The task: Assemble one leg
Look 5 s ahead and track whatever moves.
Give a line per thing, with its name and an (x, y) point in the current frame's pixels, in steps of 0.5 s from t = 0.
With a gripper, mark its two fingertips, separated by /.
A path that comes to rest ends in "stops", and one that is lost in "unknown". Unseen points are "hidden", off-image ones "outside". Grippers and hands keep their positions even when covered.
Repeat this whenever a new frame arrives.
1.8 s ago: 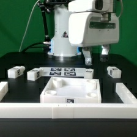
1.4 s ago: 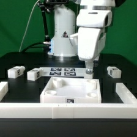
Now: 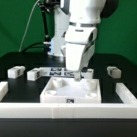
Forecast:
white square tabletop: (72, 91) (72, 91) (72, 91) (70, 93) (70, 93) (79, 94) (87, 95) (95, 95) (96, 95) stops
gripper: (78, 80)/(83, 73) (75, 87)/(77, 78) (72, 90)/(75, 81) (73, 87)/(74, 84) (73, 86)/(74, 85) (76, 86)/(76, 85) (90, 87)/(90, 87) (91, 89)/(89, 85) (91, 92)/(89, 83) (91, 91)/(89, 82) (96, 71)/(96, 65)

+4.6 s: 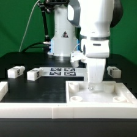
gripper: (92, 88)/(90, 79) (97, 69)/(96, 63) (94, 70)/(100, 64) (98, 69)/(113, 66) (99, 69)/(116, 67) (112, 67)/(128, 65) (111, 66)/(127, 64) (110, 67)/(125, 65) (108, 71)/(123, 69) (108, 73)/(122, 71) (112, 72)/(118, 71)

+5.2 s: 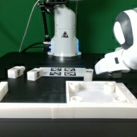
white table leg with tags: (115, 72) (114, 65) (115, 60) (113, 60) (109, 60) (107, 62) (107, 61) (107, 62) (116, 70) (118, 73) (121, 75)
gripper: (112, 72)/(118, 71) (111, 64)/(117, 63) (111, 59)/(118, 57) (109, 61)/(116, 60) (106, 61)/(113, 59) (102, 60)/(110, 59) (103, 59)/(111, 58) (101, 60)/(110, 58) (110, 70)/(120, 69) (111, 71)/(121, 70) (114, 75)/(124, 73)

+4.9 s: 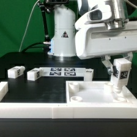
white table leg with tags: (121, 74) (121, 80) (122, 82) (122, 86) (121, 86) (120, 86) stops
gripper: (115, 73)/(124, 71) (115, 78)/(125, 77) (116, 80)/(126, 79) (116, 84)/(125, 83) (115, 85)/(124, 83) (109, 86)/(129, 82) (109, 86)/(130, 82) (106, 81)/(128, 77) (112, 78)/(133, 72) (114, 80)/(131, 75) (118, 79)/(127, 76)

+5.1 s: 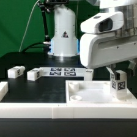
gripper: (118, 79)/(128, 76) (116, 80)/(128, 79) (113, 78)/(124, 79) (112, 77)/(121, 79) (108, 76)/(125, 81) (108, 78)/(134, 80) (111, 82)/(135, 78) (117, 81)/(128, 79) (115, 81)/(127, 80) (115, 80)/(126, 81) (119, 80)/(127, 83)

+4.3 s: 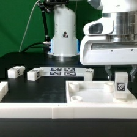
gripper: (115, 80)/(127, 81) (116, 80)/(126, 82) (120, 79)/(127, 83) (115, 78)/(136, 83) (111, 80)/outside (111, 82)/(133, 79) (115, 82)/(126, 80) (115, 81)/(127, 82) (116, 80)/(125, 83) (118, 80)/(123, 84) (117, 79)/(126, 85)

